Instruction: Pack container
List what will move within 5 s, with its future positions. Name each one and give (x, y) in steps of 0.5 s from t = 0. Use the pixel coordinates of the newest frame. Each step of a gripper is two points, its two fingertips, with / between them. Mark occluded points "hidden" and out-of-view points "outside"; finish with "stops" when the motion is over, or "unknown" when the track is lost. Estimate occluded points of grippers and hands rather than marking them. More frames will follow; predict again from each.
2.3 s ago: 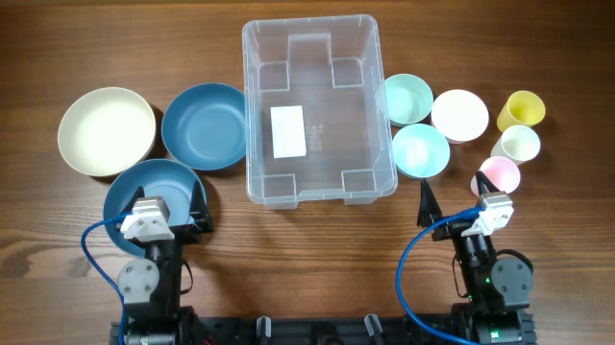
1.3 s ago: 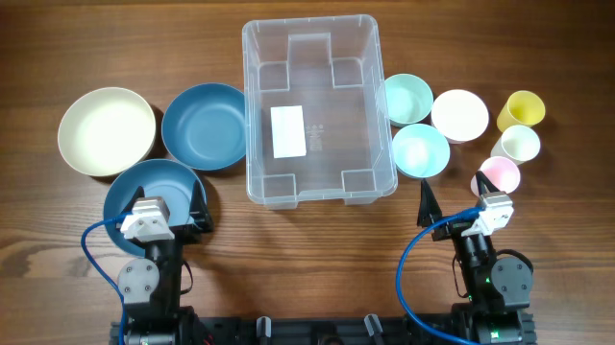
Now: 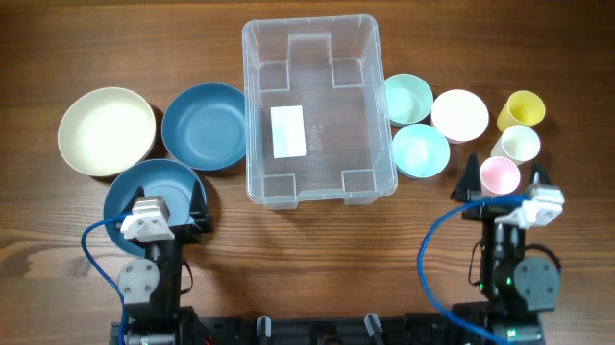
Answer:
robot's left gripper: (143, 187)/(195, 182) (143, 187)/(195, 182) (143, 187)/(195, 182) (143, 187)/(195, 182) (142, 183)/(194, 178) (103, 177)/(160, 162) (95, 152)/(150, 130) (39, 193)/(61, 146) (74, 194)/(81, 158) (82, 188)/(88, 158) (90, 175)/(97, 154)
robot's right gripper: (475, 150)/(535, 158) (476, 91)/(538, 99) (603, 23)/outside (599, 37)/outside (566, 78)/outside stops

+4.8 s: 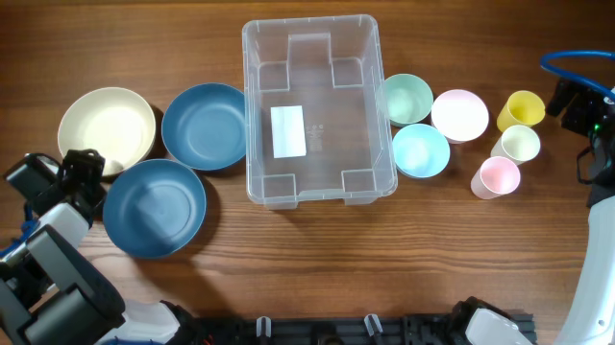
large cream bowl: (107, 131) (108, 129) (106, 121) (95, 71) (237, 38) (326, 47) (339, 74) (321, 87) (313, 96) stops
robot's left gripper: (89, 176)/(96, 153) (90, 172)/(95, 159) (84, 163)/(85, 163) (57, 118)/(57, 118) (189, 29)/(189, 29) (291, 62)/(293, 62) (282, 73)/(283, 73) (276, 70)/(279, 69) (253, 57)/(274, 54) (117, 123)/(150, 99) (129, 140)/(149, 112)

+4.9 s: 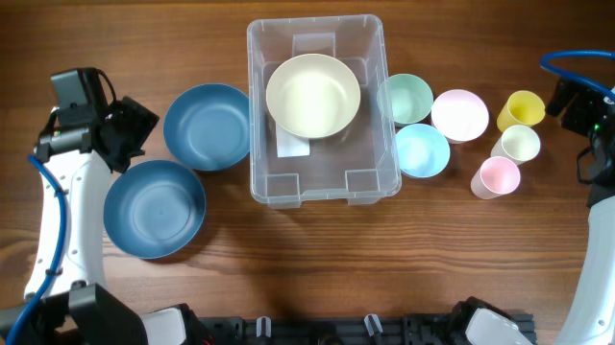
large dark blue bowl: (209, 127) (209, 127) (205, 122) (194, 110) (171, 76) (260, 48) (336, 75) (321, 86) (309, 95) stops
robot's left gripper: (129, 145)/(149, 116) (148, 137)/(170, 120) (164, 132)/(179, 123) (173, 128)/(173, 128) (131, 95)/(131, 95) (219, 48)/(219, 48) (286, 70)/(287, 69) (267, 70)/(295, 66) (225, 75)/(264, 63) (184, 148)/(211, 134) (156, 188)/(170, 179)

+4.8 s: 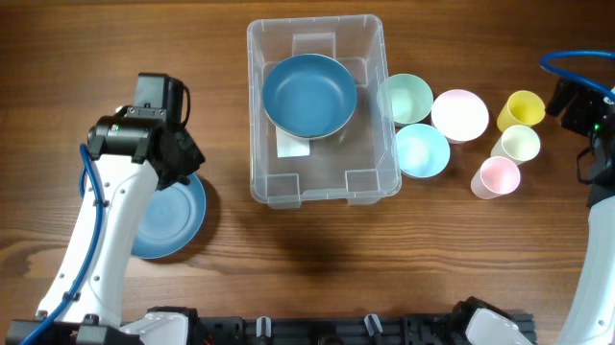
large dark blue bowl: (155, 208) (155, 208) (155, 208) (154, 200) (154, 196) (154, 195) (155, 173) (156, 152) stops
robot's left gripper: (172, 169)/(184, 162) (148, 202)/(159, 192) (152, 191)/(160, 182) (144, 149)/(151, 141) (145, 147)/(145, 147) (161, 175)/(163, 173) (145, 118)/(149, 115) (129, 123)/(144, 115) (80, 176)/(106, 149) (106, 194)/(123, 163) (125, 182)/(131, 172)

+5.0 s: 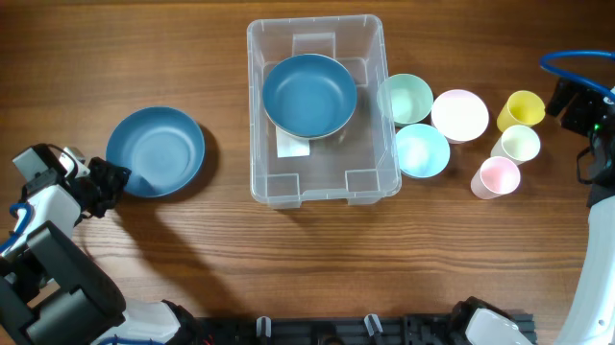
large dark blue bowl: (156, 152) (150, 138) (130, 113) (256, 60) (308, 55) (310, 82) (309, 94) stops
robot's left gripper: (125, 182)/(131, 172) (126, 176)/(127, 175) (106, 146)/(106, 146) (194, 38)/(194, 38) (272, 56)/(272, 56) (266, 69)/(286, 65) (185, 60)/(216, 46) (98, 108)/(136, 76) stops
robot's right gripper: (565, 79)/outside (565, 79)/outside (565, 79)/outside (565, 79)/outside (565, 79)/outside (565, 79)/outside (565, 79)/outside (565, 79)/outside (571, 70)/outside (572, 70)/outside (533, 97)/(575, 122)

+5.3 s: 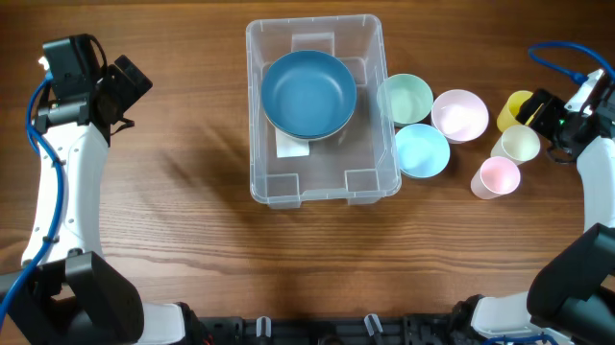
cream cup: (516, 145) (516, 145) (516, 145) (516, 145) (519, 143) (522, 139) (509, 107) (371, 103) (362, 126) (359, 135) (358, 140)
robot's right gripper: (525, 107)/(566, 132) (522, 131)/(554, 152) (539, 139)/(561, 157) (533, 149)/(542, 157) (538, 152)/(538, 152) (540, 154)/(540, 154) (528, 99)/(529, 99) (380, 98)/(380, 98) (381, 118)/(381, 118) (370, 126)/(370, 126) (364, 126)/(374, 122)

